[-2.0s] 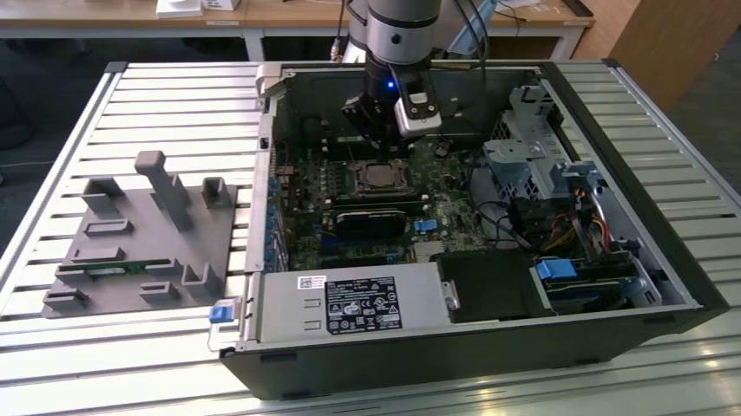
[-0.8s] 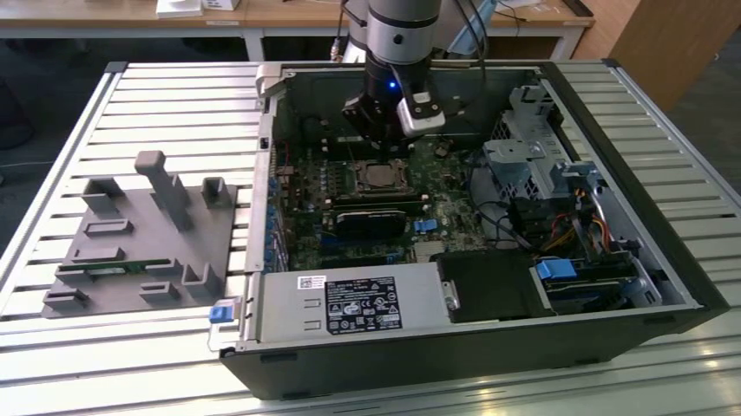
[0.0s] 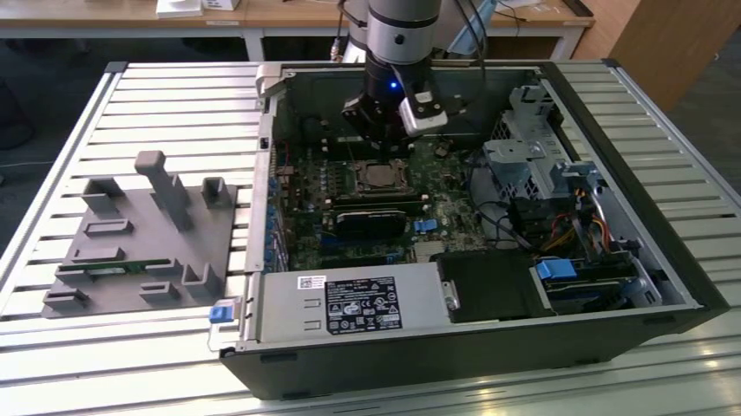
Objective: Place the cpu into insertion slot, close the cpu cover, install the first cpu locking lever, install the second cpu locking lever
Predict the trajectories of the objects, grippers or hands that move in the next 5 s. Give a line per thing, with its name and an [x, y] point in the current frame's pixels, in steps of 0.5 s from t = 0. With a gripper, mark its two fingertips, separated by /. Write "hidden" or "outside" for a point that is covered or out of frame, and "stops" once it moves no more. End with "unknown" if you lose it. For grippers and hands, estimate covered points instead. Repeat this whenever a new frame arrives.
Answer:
gripper: [384, 167]/[382, 167] [382, 167]/[381, 167] [380, 167]/[379, 167] [380, 167]/[379, 167] [380, 167]/[379, 167] [379, 167]/[378, 167] [374, 167]/[373, 167] [368, 168]/[367, 168] [362, 168]/[361, 168] [356, 168]/[355, 168] [350, 168]/[349, 168]

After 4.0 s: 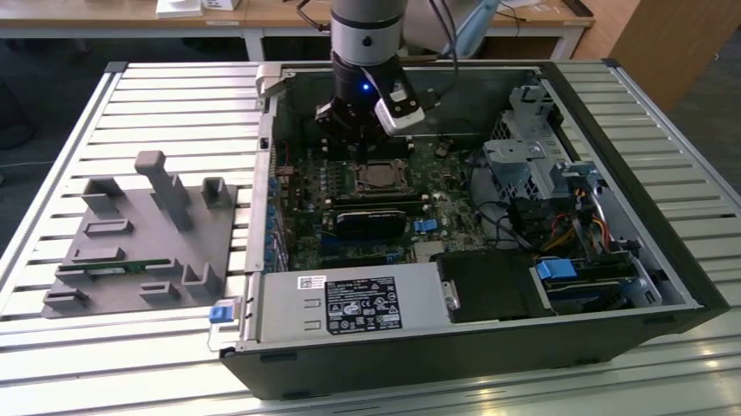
gripper: [362, 168]/[361, 168] [356, 168]/[355, 168] [350, 168]/[349, 168] [348, 167]/[347, 167] [348, 165]/[347, 165] [347, 165]/[346, 165] [344, 164]/[343, 164] [342, 162]/[341, 162] [341, 157]/[340, 157] [339, 154]/[338, 154] [338, 151]/[337, 151]

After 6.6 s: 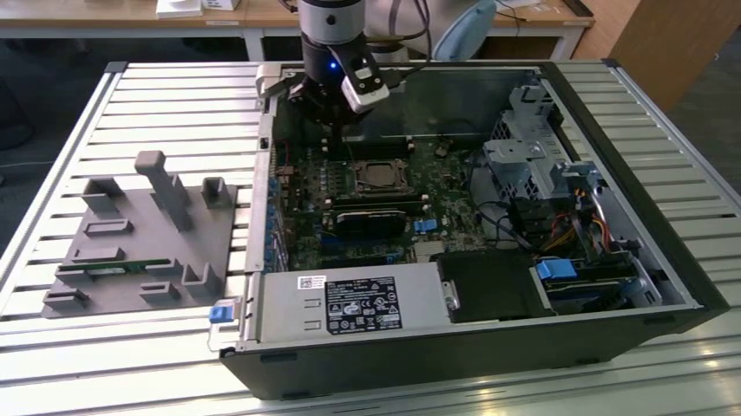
thin metal CPU locking lever: [350, 150] [350, 150] [351, 149] [355, 149] [359, 148] [364, 149] [368, 151] stops
gripper: [338, 148]/[337, 148] [340, 148]/[338, 148] [342, 148]/[341, 148] [347, 148]/[346, 148] [355, 147]/[354, 147] [365, 147]/[364, 147] [366, 147]/[365, 147] stops

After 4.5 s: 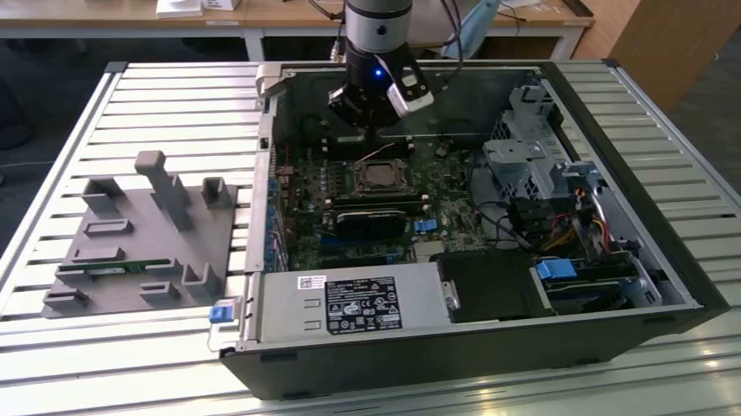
gripper: [370, 149]/[369, 149] [370, 150]/[369, 150] [370, 150]/[369, 150] [371, 150]/[369, 150] [373, 150]/[372, 150] [375, 150]/[374, 150] [377, 151]/[375, 151] [378, 151]/[377, 151] [380, 151]/[379, 151] stops

